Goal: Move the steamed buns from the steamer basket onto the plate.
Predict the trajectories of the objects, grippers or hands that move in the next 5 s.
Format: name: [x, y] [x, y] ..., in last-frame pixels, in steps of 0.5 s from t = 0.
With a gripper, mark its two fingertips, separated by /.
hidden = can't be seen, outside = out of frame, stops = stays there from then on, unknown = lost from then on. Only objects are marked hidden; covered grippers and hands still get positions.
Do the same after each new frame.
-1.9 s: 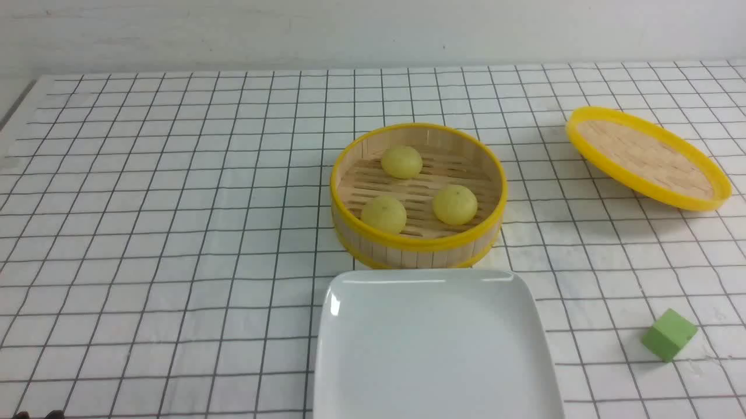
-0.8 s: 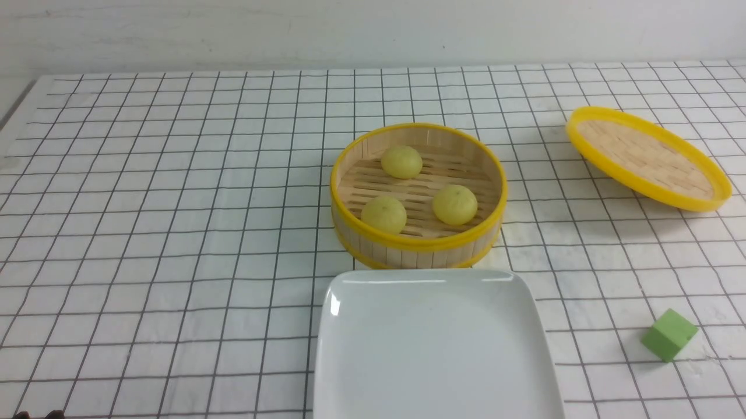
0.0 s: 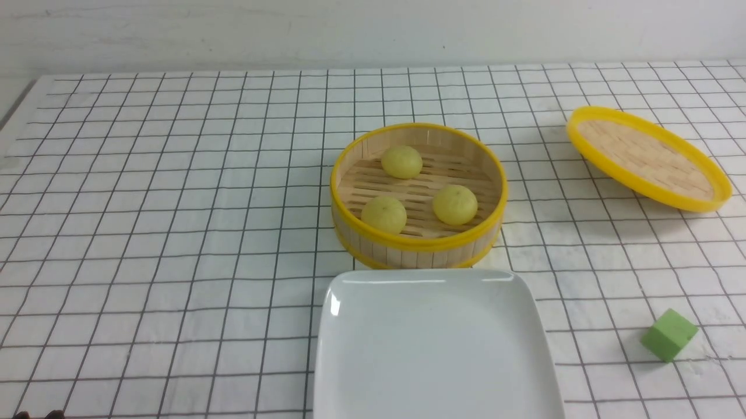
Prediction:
robot's left gripper: outside outside outside outside outside outside [24, 416]/[53, 409] [28, 399]/[47, 385] outside/[8, 351] outside [78, 314]/[110, 320]

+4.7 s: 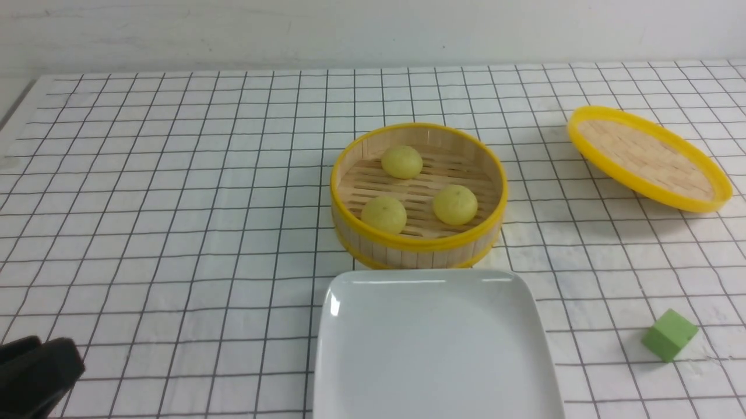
yellow steamed bun: [455, 205] [455, 205] [455, 205] [455, 205] [455, 205] [456, 206] [459, 168] [514, 116] [505, 197] [497, 278] [493, 310]
robot's left gripper: [25, 353]/[59, 355] [82, 279]/[113, 285] [122, 241]/[150, 245] [137, 211]/[164, 216] [137, 210]/[164, 214] [138, 210]/[164, 215] [136, 208]/[163, 213] [133, 204]/[160, 208] [142, 216]/[169, 221] stops
robot's right gripper: outside outside [616, 58]/[627, 54] [483, 185]/[493, 175] [455, 184]/[470, 169] [446, 202]/[461, 185] [455, 162]/[455, 161] [516, 101]/[517, 100] [496, 303]/[497, 302] [483, 300]/[484, 299] [475, 303]/[499, 273]

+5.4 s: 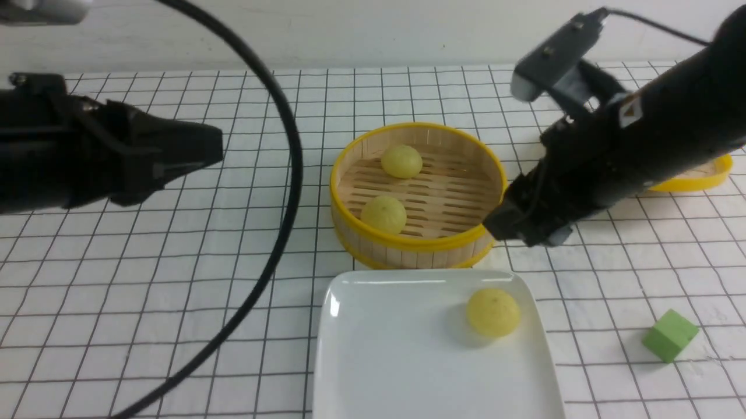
yellow steamed bun: [384, 215] [384, 215] [384, 215] [384, 215] [384, 215] [390, 209] [413, 181] [415, 257] [425, 322] [445, 328] [437, 322]
robot's left gripper: [196, 142]/[219, 147] [257, 161]/[276, 171] [326, 153]/[350, 167] [362, 167]/[383, 181] [369, 199]/[389, 212] [384, 205]/[385, 206] [391, 110]/[393, 110] [423, 276]/[424, 277] [429, 311]/[431, 312] [438, 282]/[458, 298] [413, 182]/[447, 205]
robot's right gripper: [490, 230]/[520, 198] [607, 106]/[644, 66] [678, 200]/[705, 148] [743, 235]/outside outside outside outside outside outside outside outside

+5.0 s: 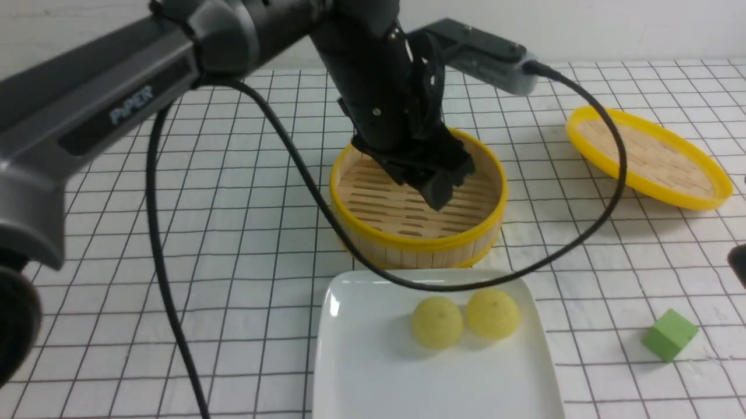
yellow steamed bun: hidden [401, 162] [401, 162] [401, 162] [401, 162] [401, 162] [401, 162] [402, 163] [392, 129] [377, 131] [375, 266]
robot's left gripper: [413, 182]/[447, 205] [338, 101]/[369, 130] [371, 127]/[404, 156] [407, 65]/[443, 85] [393, 110]/[422, 115] [403, 129]/[426, 132] [389, 141]/[410, 147] [393, 151]/[412, 156] [400, 119]/[401, 119] [369, 76]/[371, 76] [409, 251]/[411, 251]
robot's right gripper: outside [745, 253]/outside [742, 246]/outside [742, 247]/outside [741, 251]/outside [741, 252]/outside [741, 253]/outside [741, 254]/outside [740, 253]/outside [740, 253]/outside outside

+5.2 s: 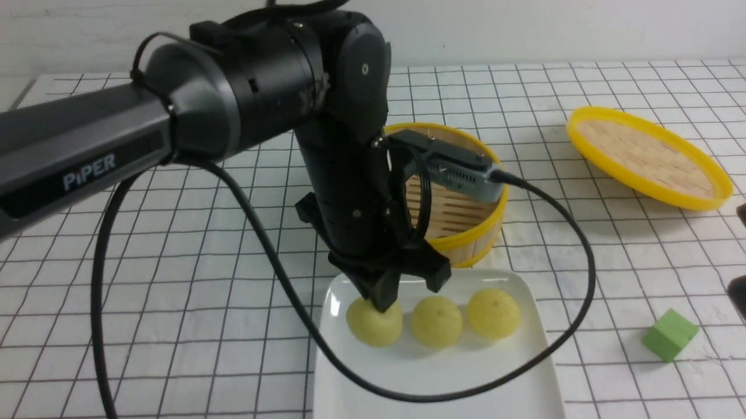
yellow steamed bun: [374, 320] [371, 297] [364, 318] [350, 338] stops
robot's left gripper: [384, 297]/[385, 298] [380, 275]/[382, 276] [372, 297]/[373, 298] [353, 294]/[379, 313] [365, 185]/[401, 205] outside outside outside outside [97, 265]/[124, 283] [145, 248]/[165, 263]
robot's right gripper: outside outside outside outside [745, 291]/[745, 222] [720, 207]/[732, 146] outside outside outside outside outside

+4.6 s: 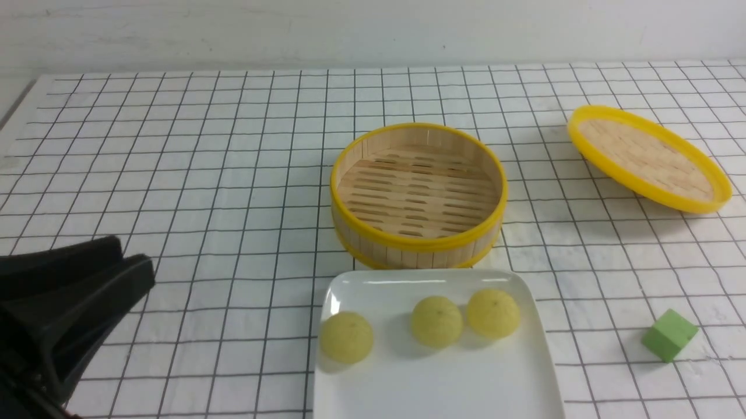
robot's left gripper: [116, 249]/[144, 269] [146, 250]/[165, 263] [146, 256]/[164, 269] [146, 271]/[164, 284] [146, 273]/[165, 286] [141, 288]/[163, 303] [117, 299]/[141, 311] [32, 375]/[59, 375] outside/[24, 396] outside outside
robot's right gripper: outside outside [725, 267]/outside [705, 314]/[739, 293] [700, 328]/[719, 315] [698, 330]/[718, 316] [697, 331]/[719, 316] [694, 336]/[716, 320] stops

